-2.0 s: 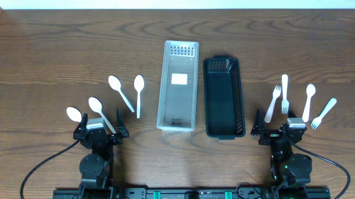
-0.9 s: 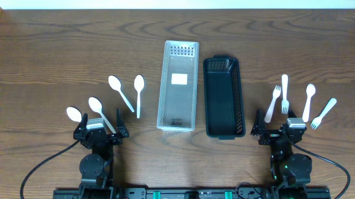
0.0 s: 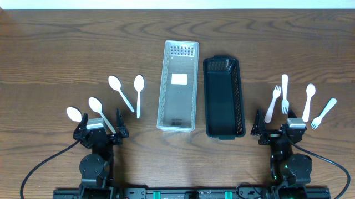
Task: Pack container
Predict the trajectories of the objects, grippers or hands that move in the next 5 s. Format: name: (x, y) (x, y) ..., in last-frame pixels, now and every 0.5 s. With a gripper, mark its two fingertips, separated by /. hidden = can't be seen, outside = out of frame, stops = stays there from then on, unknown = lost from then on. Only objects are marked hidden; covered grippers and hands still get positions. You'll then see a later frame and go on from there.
clear plastic basket: (179, 86) (179, 86) (179, 86) (179, 86) (179, 86) (179, 86) (178, 90) (178, 92) stops
robot's left gripper: (87, 114)/(117, 110) (92, 115)/(122, 113) (93, 93)/(126, 92) (137, 91)/(157, 95) (160, 100)/(161, 100) (171, 115)/(172, 115) (169, 129)/(170, 129) (169, 133)/(169, 134) (166, 104)/(167, 104) (126, 88)/(127, 88) (114, 87)/(115, 87)
robot's right gripper: (260, 110)/(289, 111) (253, 111)/(280, 111) (254, 100)/(283, 102) (263, 97)/(263, 97) (248, 103)/(248, 103) (239, 112)/(239, 112) (240, 114)/(240, 114) (240, 113)/(240, 113) (247, 94)/(247, 94) (252, 99)/(252, 99) (238, 101)/(238, 101)

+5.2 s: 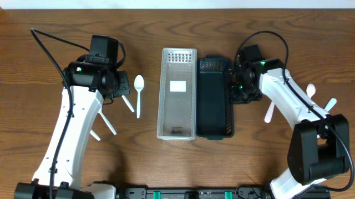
white plastic fork: (273, 103) (273, 103) (273, 103) (273, 103) (273, 103) (273, 103) (273, 103) (272, 103) (270, 103) (268, 103) (267, 100)
robot's left gripper: (115, 87)/(115, 87) (115, 87)/(116, 87) (109, 91)/(121, 89) (107, 93)/(123, 92) (104, 93)/(126, 91) stops
robot's right gripper: (233, 101)/(233, 101) (230, 100)/(236, 100) (248, 83)/(274, 84) (266, 79)/(294, 86) (259, 84)/(285, 90) (262, 89)/(286, 96) (260, 89)/(284, 96) (256, 92)/(280, 98) (262, 91)/(275, 94) (265, 90)/(272, 92) (266, 90)/(271, 92)

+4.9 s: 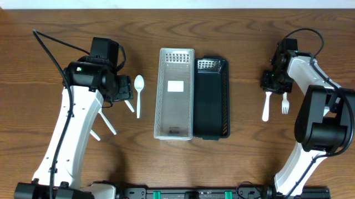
white plastic fork: (267, 102) (263, 90) (223, 97) (213, 112) stops
white plastic fork: (285, 94) (285, 94) hidden (285, 94) (285, 94) (285, 94) (285, 94) (284, 94) (283, 94) (275, 83) (233, 69)
robot's right gripper: (266, 90)/(271, 91) (261, 73)/(267, 75) (213, 80)/(219, 80) (206, 92)/(219, 91) (276, 51)/(308, 60) (280, 92)/(307, 100) (271, 99)/(295, 107) (273, 102)/(288, 107) (278, 104)/(284, 106) (271, 103)/(277, 105) (227, 70)/(233, 70)

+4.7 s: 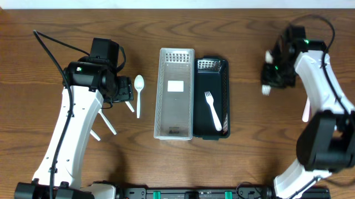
white plastic fork: (268, 73) (210, 67) (204, 81) (200, 91) stops
robot's right gripper: (263, 84)/(269, 86) (208, 81)/(214, 80) (204, 96)/(209, 96) (207, 94)/(221, 93) (307, 54)/(331, 67) (306, 80)/(326, 93) (301, 84)/(321, 95) (300, 87)/(317, 97) (304, 89)/(314, 94) stops

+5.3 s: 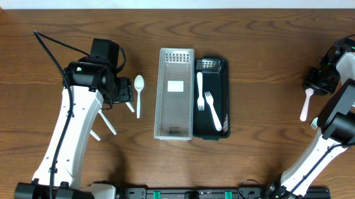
white plastic spoon: (307, 102) (307, 101) (266, 91) (231, 88) (214, 101) stops
robot's right gripper: (306, 89)/(313, 93) (306, 89)/(313, 93) (283, 67)/(291, 69) (219, 70)/(227, 71) (206, 87)/(215, 88) (202, 83)/(219, 84) (290, 59)/(312, 76) (339, 92)/outside (329, 100)/(346, 121) (317, 106)/(333, 125) (315, 107)/(330, 124)

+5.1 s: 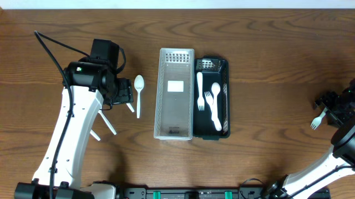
pale green plastic fork: (324, 113) (324, 113) (313, 105) (302, 96) (252, 73) (221, 74) (213, 84) (206, 94) stops
robot's left gripper: (103, 98)/(126, 96) (103, 98)/(126, 96) (103, 98)/(126, 96) (103, 98)/(126, 96) (103, 98)/(126, 96) (102, 98)/(126, 96) (102, 98)/(126, 96) (100, 100)/(128, 98) (95, 88)/(125, 81) (102, 86)/(125, 73) (110, 97)/(131, 85)
robot's right gripper: (316, 108)/(330, 123) (320, 113)/(326, 119) (322, 115)/(323, 115) (304, 105)/(304, 106) (244, 60)/(245, 60) (210, 87)/(211, 87) (204, 94)/(214, 94) (235, 53)/(258, 54) (291, 62)/(317, 71) (278, 76)/(301, 84) (278, 76)/(301, 84)

